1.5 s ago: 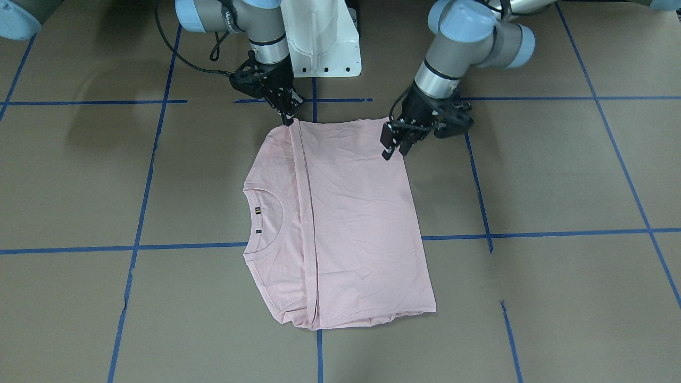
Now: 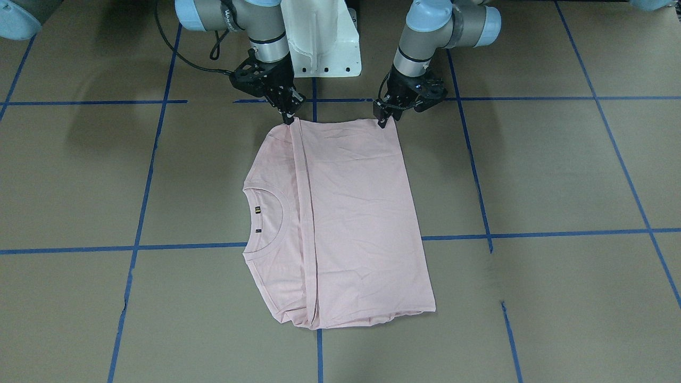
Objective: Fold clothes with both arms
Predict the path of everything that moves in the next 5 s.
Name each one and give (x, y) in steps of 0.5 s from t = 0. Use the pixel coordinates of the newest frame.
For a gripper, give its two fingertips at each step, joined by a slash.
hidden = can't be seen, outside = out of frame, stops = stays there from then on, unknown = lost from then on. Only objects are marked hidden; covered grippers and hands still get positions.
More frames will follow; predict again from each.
pink t-shirt: (338, 228) (336, 223) (334, 219) (331, 216) (327, 216) (322, 217) (322, 220) (326, 227) (329, 233) stops
robot's left gripper: (394, 121)/(380, 128) (395, 120)/(383, 127) (387, 123)/(387, 123) (383, 103)/(382, 103) (387, 92)/(386, 92) (390, 144)/(389, 144) (409, 212)/(409, 212) (411, 236)/(411, 236) (416, 249)/(415, 249) (412, 275)/(410, 275) (461, 300)/(436, 306)
robot's right gripper: (290, 125)/(289, 124) (290, 124)/(290, 124) (290, 125)/(289, 124) (281, 102)/(281, 102) (271, 99)/(271, 98) (275, 165)/(274, 165) (286, 225)/(285, 224) (286, 243)/(285, 242) (281, 252)/(280, 251) (273, 271)/(271, 269) (256, 328)/(227, 306)

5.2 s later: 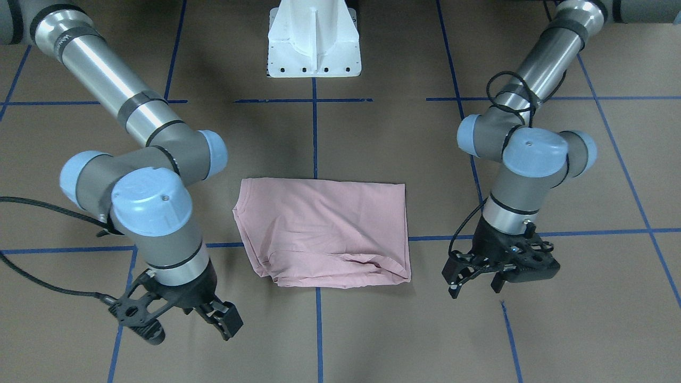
robot's left gripper: (490, 293)/(451, 298) (642, 286)/(592, 276) outside outside outside outside outside stops
robot's right gripper: (232, 337)/(195, 313) (66, 333)/(22, 320) outside outside outside outside stops

